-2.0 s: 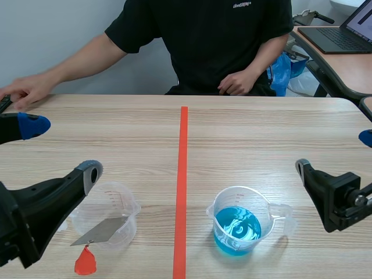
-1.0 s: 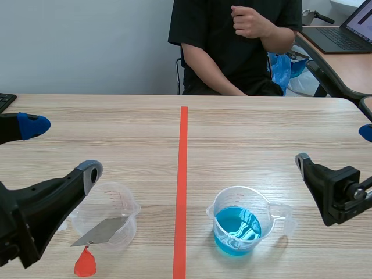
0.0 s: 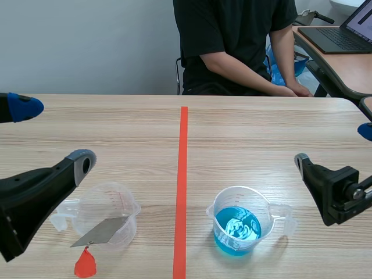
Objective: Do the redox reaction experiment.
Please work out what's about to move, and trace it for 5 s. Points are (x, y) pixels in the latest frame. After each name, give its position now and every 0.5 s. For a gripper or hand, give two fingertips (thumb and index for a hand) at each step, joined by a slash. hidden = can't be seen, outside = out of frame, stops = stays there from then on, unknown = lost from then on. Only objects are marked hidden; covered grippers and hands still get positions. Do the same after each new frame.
metal plate with red tape tab: (99, 235) (99, 235) (99, 235) (99, 235) (99, 235) (99, 235) (99, 235) hidden hidden (133, 121) (172, 121)
hand on the left: (295, 95)/(296, 100) outside outside outside outside (282, 73)/(279, 79) (275, 49)/(271, 57) outside outside outside outside
hand on the right: (295, 94)/(306, 98) outside outside outside outside outside (191, 7)/(183, 19) (186, 17)/(184, 40) outside outside outside
robot's left gripper: (39, 109)/(86, 150) outside/(46, 142) outside outside outside outside outside outside outside outside outside
robot's right gripper: (301, 156)/(360, 129) (272, 126)/(323, 83) (175, 172)/(212, 104) (138, 267)/(154, 171) outside/(106, 194) outside/(83, 222) (81, 254)/(82, 244) (84, 234)/(85, 232) (92, 156)/(93, 154) (112, 75)/(113, 73) (178, 59)/(180, 57)

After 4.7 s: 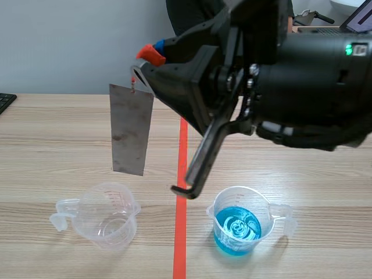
metal plate with red tape tab: (133, 121) (199, 121) (243, 128) (255, 145) (268, 157) (274, 156) stops
robot's left gripper: outside outside outside outside (11, 107)/(11, 107) (11, 107)/(11, 107) (64, 140)/(64, 140) (144, 171)/(144, 171) (209, 193)/(209, 193) (219, 193)/(219, 193) (206, 180)/(206, 180)
robot's right gripper: (137, 67)/(138, 65) (214, 56)/(216, 54) (269, 68)/(271, 66) (283, 91)/(285, 89) (293, 106)/(294, 105) (302, 103)/(303, 101) stops

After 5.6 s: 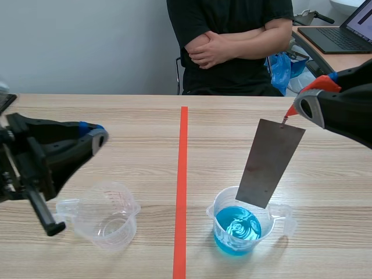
metal plate with red tape tab: (273, 156) (273, 156) (270, 158) (263, 160) (260, 173) (258, 189) (254, 197) (250, 202) (246, 207) (251, 203) (255, 199)
robot's left gripper: (100, 132)/(100, 132) outside outside stops
robot's right gripper: (302, 102)/(303, 101) (302, 102)/(303, 101) (302, 102)/(303, 101) (296, 107)/(297, 105) (270, 126)/(271, 124) (278, 140)/(279, 138) (261, 177)/(262, 176) (261, 177)/(262, 175) (261, 177)/(262, 175) (261, 177)/(262, 175) (269, 164)/(270, 163)

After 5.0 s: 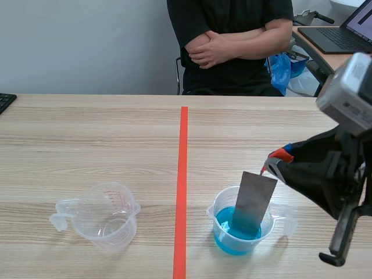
metal plate with red tape tab: (255, 199) (253, 164) (259, 151) (256, 152) (253, 152) stops
robot's left gripper: outside outside outside outside (38, 184)/(38, 184) (127, 210)/(127, 210) (192, 213)/(192, 213) (202, 192)/(202, 192) (202, 192)/(202, 192) (202, 192)/(202, 192) (159, 187)/(159, 187)
robot's right gripper: (269, 164)/(270, 163) (274, 119)/(275, 117) (282, 100)/(283, 98) (279, 99)/(280, 98) stops

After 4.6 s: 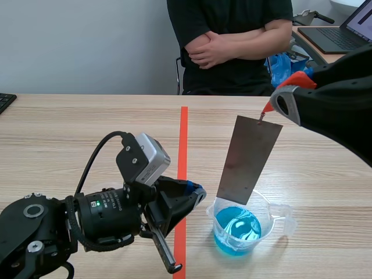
metal plate with red tape tab: (252, 152) (252, 152) (252, 152) (252, 155) (253, 159) (254, 166) (254, 189) (255, 208) stops
robot's left gripper: (202, 191)/(202, 191) (137, 188)/(137, 188) (2, 177)/(2, 177) outside outside stops
robot's right gripper: (278, 99)/(279, 97) (278, 99)/(279, 97) (278, 99)/(279, 97) (278, 99)/(279, 97) (281, 105)/(282, 104) (276, 122)/(277, 120) (271, 164)/(272, 162) (274, 176)/(275, 174) stops

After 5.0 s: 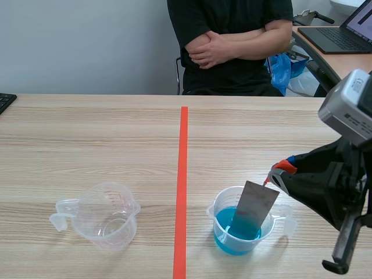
metal plate with red tape tab: (255, 207) (258, 181) (255, 161) (255, 155) (253, 159) (262, 152) stops
robot's left gripper: outside outside outside outside outside (1, 173)/(1, 173) (114, 193)/(114, 193) (184, 212)/(184, 212) (208, 189)/(208, 189) (205, 188)/(205, 188) (200, 187)/(200, 187)
robot's right gripper: (273, 174)/(274, 173) (279, 144)/(280, 143) (280, 112)/(281, 111) (279, 104)/(280, 102) (278, 109)/(279, 107) (290, 98)/(291, 97) stops

